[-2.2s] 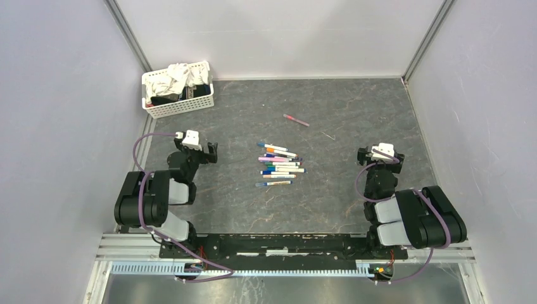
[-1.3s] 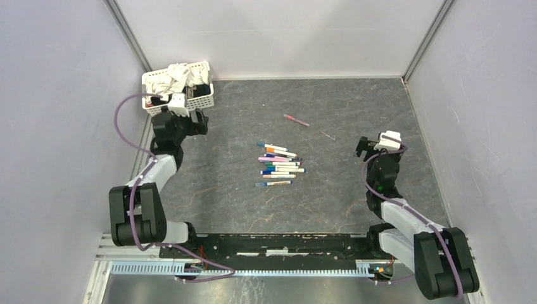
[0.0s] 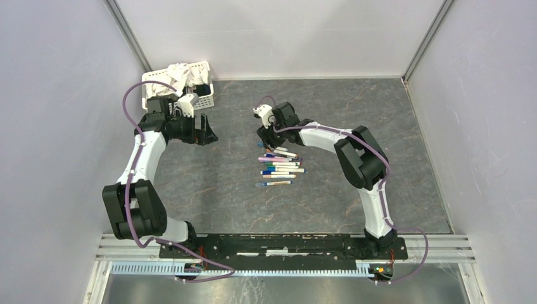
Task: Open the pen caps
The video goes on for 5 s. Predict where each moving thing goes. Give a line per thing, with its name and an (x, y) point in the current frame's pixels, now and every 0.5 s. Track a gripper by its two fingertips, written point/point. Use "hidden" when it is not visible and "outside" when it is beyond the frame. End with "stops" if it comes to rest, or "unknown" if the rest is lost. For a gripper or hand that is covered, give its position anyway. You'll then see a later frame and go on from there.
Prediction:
white marker with light-blue end: (273, 147) (276, 145) (279, 144) (273, 153) (264, 167) (255, 183) (252, 194) (251, 197) (251, 197) (250, 199) (250, 193)
light-blue marker cap: (261, 144) (265, 141) (269, 138) (262, 148) (253, 162) (244, 183) (241, 200) (240, 204) (240, 204) (239, 203) (238, 195)
robot's left gripper: (200, 135)/(217, 138) (201, 135)/(217, 139) (202, 134)/(218, 138) (213, 140)/(227, 149) (231, 151)/(238, 168) (241, 165)/(243, 183) (243, 178)/(243, 187) (212, 151)/(219, 164) (203, 144)/(214, 157) (204, 149)/(215, 160) (210, 170)/(216, 185)
robot's right gripper: (265, 146)/(273, 137) (267, 143)/(273, 136) (283, 146)/(290, 140) (284, 138)/(284, 138) (273, 164)/(273, 164) (263, 177)/(263, 177) (262, 178)/(262, 177) (262, 202)/(261, 184) (247, 202)/(243, 185) (253, 201)/(251, 193) (254, 193)/(254, 193)

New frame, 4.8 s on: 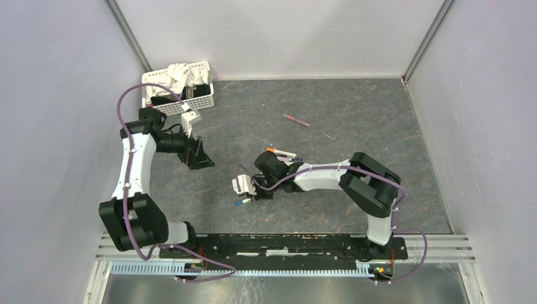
white marker with light-blue end: (250, 200) (250, 187) (247, 189) (246, 188) (247, 187) (248, 186) (259, 187) (275, 189) (296, 186) (332, 168) (347, 161)
light-blue marker cap: (238, 202) (238, 187) hidden hidden hidden hidden hidden hidden hidden hidden hidden
robot's left gripper: (205, 152)/(215, 164) (216, 178)/(218, 200) (227, 166)/(225, 190) (233, 188)/(232, 191) (238, 183)/(237, 186) (238, 175)/(236, 189) (239, 179)/(237, 186) (238, 176)/(237, 178) (221, 162)/(221, 164) (227, 168)/(227, 169) (227, 167)/(228, 170)
robot's right gripper: (252, 197)/(252, 197) (250, 185)/(250, 185) (244, 187)/(244, 187) (242, 188)/(242, 188) (242, 193)/(241, 185) (244, 191)/(243, 190) (243, 189)/(243, 187) (246, 185)/(246, 184) (285, 183)/(286, 182) (339, 158)/(341, 158) (345, 159)/(349, 158)

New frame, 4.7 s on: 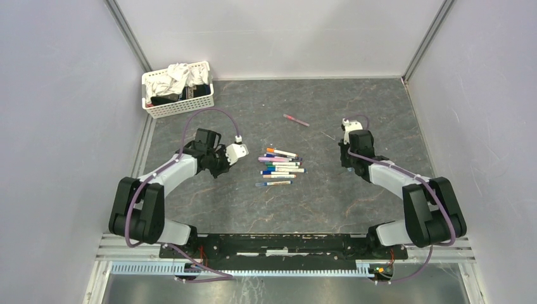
red pen: (296, 120) (296, 120) (296, 120) (296, 120) (296, 120) (295, 125) (293, 129) (280, 146) (267, 163) (256, 176) hidden
translucent red pen cap: (288, 117) (288, 117) (288, 117) (288, 117) (288, 117) (287, 120) (286, 122) (272, 140) (258, 159) (248, 172) hidden
robot's left gripper: (227, 168)/(228, 170) (227, 165)/(229, 170) (225, 145)/(233, 159) (214, 112)/(231, 130) (215, 122)/(231, 139) (218, 127)/(233, 144) (223, 134)/(235, 150) (231, 144)/(237, 165) (241, 156)/(237, 181) (242, 166)/(238, 180) (242, 171)/(241, 173)
robot's right gripper: (344, 157)/(345, 157) (344, 158)/(351, 158) (339, 139)/(355, 138) (327, 116)/(349, 116) (292, 116)/(304, 110) (294, 125)/(301, 121) (295, 129)/(295, 129) (282, 138)/(282, 138) (260, 172)/(260, 172) (252, 174)/(252, 174) (250, 179)/(251, 174)

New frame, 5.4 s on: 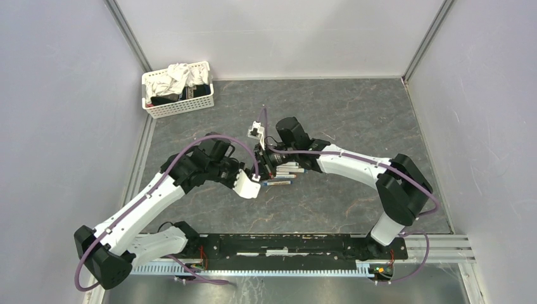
red pen: hidden hidden (288, 181) (316, 166) (332, 163) (335, 165) (341, 165) stops
orange marker cap: hidden hidden (270, 150) (270, 150) (270, 150) (270, 150) (270, 150) (270, 150) (270, 150) (271, 149) (277, 141)
robot's left gripper: (244, 170)/(243, 172) (250, 169)/(250, 171) (225, 155)/(224, 157) (226, 170)/(226, 172) (228, 183)/(228, 185) (230, 178)/(231, 181) (233, 168)/(235, 175) (233, 141)/(240, 161) (223, 128)/(235, 149) (221, 132)/(234, 152) (221, 134)/(234, 154)
robot's right gripper: (247, 182)/(247, 182) (255, 182)/(256, 181) (281, 196)/(281, 195) (311, 171)/(312, 170) (332, 168)/(333, 168) (332, 164)/(338, 163) (340, 163)/(343, 163) (340, 161)/(349, 160) (292, 145)/(301, 140) (283, 153)/(288, 149) (288, 152)/(292, 149)

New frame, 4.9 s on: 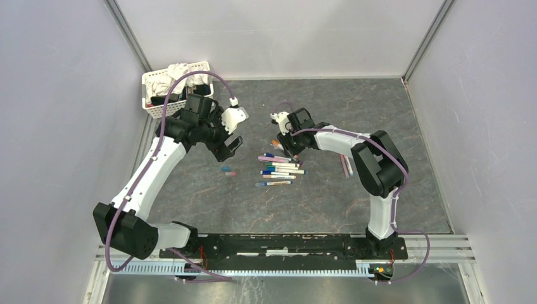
white marker with orange end: (285, 150) (287, 145) (277, 145) (253, 174) (255, 182) (254, 183) (256, 184) (259, 186) (291, 192) (325, 174) (330, 172)
orange marker cap: (275, 143) (278, 137) (268, 138) (242, 170) hidden hidden hidden hidden hidden hidden hidden
robot's left gripper: (221, 134)/(234, 153) (224, 138)/(235, 157) (231, 142)/(239, 163) (239, 158)/(238, 181) (239, 174)/(237, 184) (238, 180)/(237, 182) (237, 181)/(237, 182) (241, 180)/(240, 182) (217, 169)/(217, 171) (223, 184)/(223, 186) (227, 182)/(228, 183)
robot's right gripper: (287, 153)/(291, 150) (292, 146)/(292, 146) (284, 146)/(284, 146) (262, 177)/(262, 177) (256, 183)/(256, 183) (252, 185)/(253, 181) (244, 184)/(244, 183) (250, 186)/(251, 185) (280, 195)/(281, 194) (321, 170)/(323, 169) (333, 167)/(335, 166)

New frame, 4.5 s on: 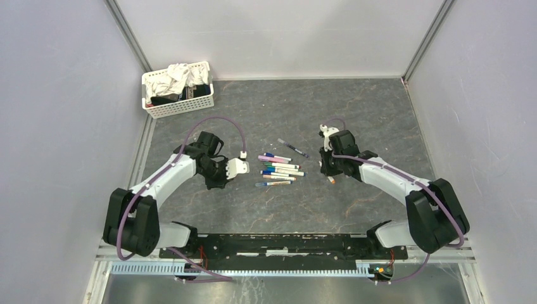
thin dark-blue pen: (293, 148) (293, 148) (293, 148) (293, 148) (293, 148) (293, 148) (285, 154) (258, 171) (255, 176) (256, 179) (263, 182)
clear pen cap: (282, 142) (282, 142) (282, 142) (282, 142) (282, 142) (282, 142) (275, 146) (248, 165) hidden hidden hidden
robot's left gripper: (224, 185)/(224, 186) (227, 182)/(228, 183) (228, 172)/(229, 180) (225, 130)/(232, 147) (211, 116)/(226, 138) (218, 129)/(231, 150) (225, 147)/(233, 168) (238, 152)/(238, 176) (243, 171)/(241, 181) (242, 179)/(242, 180) (241, 174)/(241, 175)
robot's right gripper: (323, 170)/(325, 169) (333, 167)/(335, 166) (333, 166)/(338, 165) (318, 143)/(328, 140) (291, 150)/(298, 146) (294, 150)/(299, 147) (294, 149)/(294, 149) (265, 170)/(265, 170) (259, 178)/(259, 178) (250, 181)/(251, 178) (250, 181)/(250, 181)

